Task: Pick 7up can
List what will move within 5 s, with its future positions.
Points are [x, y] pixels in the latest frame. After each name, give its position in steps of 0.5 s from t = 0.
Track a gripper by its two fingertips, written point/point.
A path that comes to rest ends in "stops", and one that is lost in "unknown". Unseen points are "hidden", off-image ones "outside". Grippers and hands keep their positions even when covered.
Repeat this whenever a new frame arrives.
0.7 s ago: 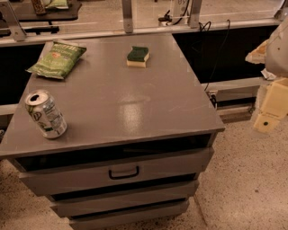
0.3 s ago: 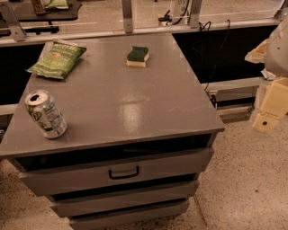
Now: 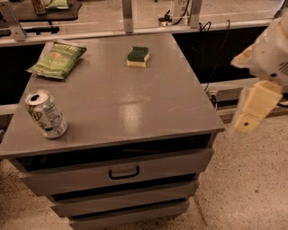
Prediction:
silver and green 7up can: [46, 114] [46, 114] [46, 114] [46, 114] [46, 114] [46, 114] [46, 114] [46, 114] [44, 111] [43, 103] [48, 84]
robot gripper: [233, 135]/[232, 62] [165, 131]/[174, 70] [138, 126]/[151, 71] [132, 123]/[145, 68] [110, 129]/[125, 73] [83, 134]/[99, 77] [61, 131]/[80, 76] [45, 133]/[63, 85] [36, 128]/[49, 94] [34, 117]/[43, 94] [39, 99]/[49, 75]

